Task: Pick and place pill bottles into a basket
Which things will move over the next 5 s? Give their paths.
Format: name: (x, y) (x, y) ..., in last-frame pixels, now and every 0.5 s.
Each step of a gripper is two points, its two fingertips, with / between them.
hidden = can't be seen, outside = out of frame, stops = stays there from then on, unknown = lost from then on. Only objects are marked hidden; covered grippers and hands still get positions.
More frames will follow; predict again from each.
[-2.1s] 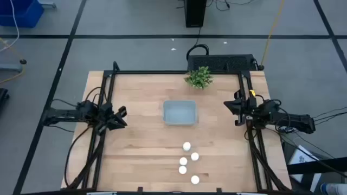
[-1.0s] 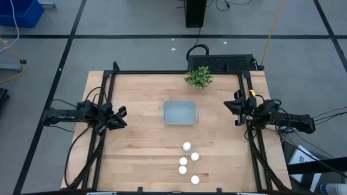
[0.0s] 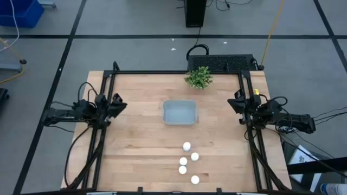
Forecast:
robot's left gripper: (128, 104)/(126, 106) (131, 103)/(131, 105) (133, 104)/(133, 106) (132, 101)/(132, 103) stops
robot's right gripper: (226, 101)/(226, 101) (221, 103)/(221, 103) (218, 110)/(218, 109) (196, 129)/(194, 120) (187, 143)/(186, 134) (187, 150)/(186, 139) (186, 150)/(185, 138) (186, 151)/(186, 139) (186, 152)/(186, 142) (187, 150)/(186, 144) (186, 148)/(185, 143)

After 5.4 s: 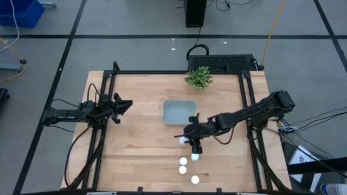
white pill bottle: (184, 140) (186, 126) (188, 111) (189, 105) (189, 100) (187, 104) (187, 107) stops
robot's right gripper: (184, 141)/(184, 135) (187, 126)/(187, 119) (190, 113)/(191, 107) (189, 101)/(191, 95) (188, 99)/(191, 95) (186, 105)/(188, 100) (185, 108)/(188, 103) (184, 109)/(186, 105) (184, 110)/(186, 105) (183, 110)/(186, 105) (183, 107)/(186, 99)

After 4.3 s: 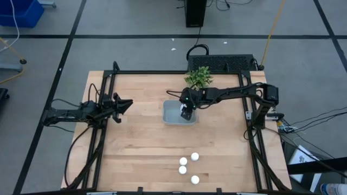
robot's left gripper: (133, 101)/(133, 102) (133, 101)/(133, 103) (133, 101)/(133, 103) (133, 101)/(133, 103) (133, 105)/(132, 107) (141, 109)/(140, 115) (160, 129)/(157, 139) (175, 141)/(173, 151) (181, 151)/(178, 161) (184, 153)/(180, 163) (184, 153)/(180, 163)
robot's right gripper: (183, 110)/(185, 105) (183, 110)/(186, 102) (183, 108)/(186, 100) (186, 131)/(186, 121) (192, 139)/(192, 129) (189, 140)/(190, 129) (199, 129)/(199, 119) (201, 131)/(200, 121) (202, 134)/(200, 123) stops

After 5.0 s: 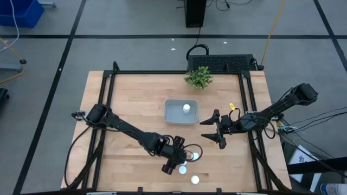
white pill bottle: (183, 161) (183, 161) (183, 162) hidden hidden hidden hidden hidden hidden (177, 98) (175, 100)
robot's left gripper: (184, 153)/(180, 163) (184, 155)/(180, 165) (186, 156)/(183, 165) (187, 156)/(183, 165) (186, 155)/(184, 162) (186, 150)/(184, 157) (184, 138)/(183, 144) (181, 111)/(180, 119) (180, 94)/(181, 100) (179, 93)/(180, 99) (177, 96)/(178, 101)

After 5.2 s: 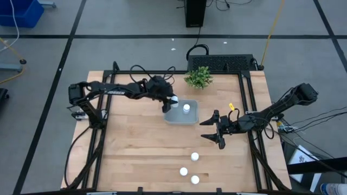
white pill bottle: (174, 101) (175, 107) (175, 115) (178, 113) (179, 113) stops
robot's left gripper: (176, 97)/(177, 102) (177, 102)/(178, 107) (177, 101)/(178, 104) (173, 101)/(174, 105) (170, 101)/(170, 108) (173, 108)/(172, 114) (164, 112)/(161, 119) (147, 113)/(144, 120) stops
robot's right gripper: (201, 135)/(200, 124) (201, 135)/(200, 124) (201, 135)/(200, 125) (201, 135)/(200, 125) (200, 134)/(199, 124) (198, 130)/(198, 120) (189, 117)/(192, 108) (173, 111)/(177, 103) (172, 111)/(177, 105) stops

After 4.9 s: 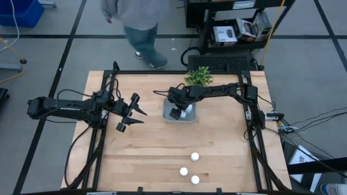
white pill bottle: (181, 113) (181, 112) (180, 112) (179, 111) (176, 107) (173, 104) (173, 102) (174, 105) (172, 104) (168, 112) (168, 117)
robot's left gripper: (147, 115)/(144, 122) (147, 115)/(144, 122) (147, 115)/(144, 122) (148, 115)/(144, 122) (148, 115)/(145, 122) (148, 115)/(145, 122) (148, 116)/(145, 123) (148, 116)/(145, 123) (148, 115)/(146, 122) (153, 109)/(152, 115) (160, 115)/(158, 122)
robot's right gripper: (174, 113)/(178, 106) (175, 114)/(179, 107) (175, 112)/(177, 108) (172, 111)/(174, 108) (168, 105)/(170, 100) (166, 103)/(168, 99) (171, 101)/(174, 98) (172, 104)/(175, 101) (170, 104)/(173, 100) (166, 113)/(167, 108) (166, 119)/(167, 114)

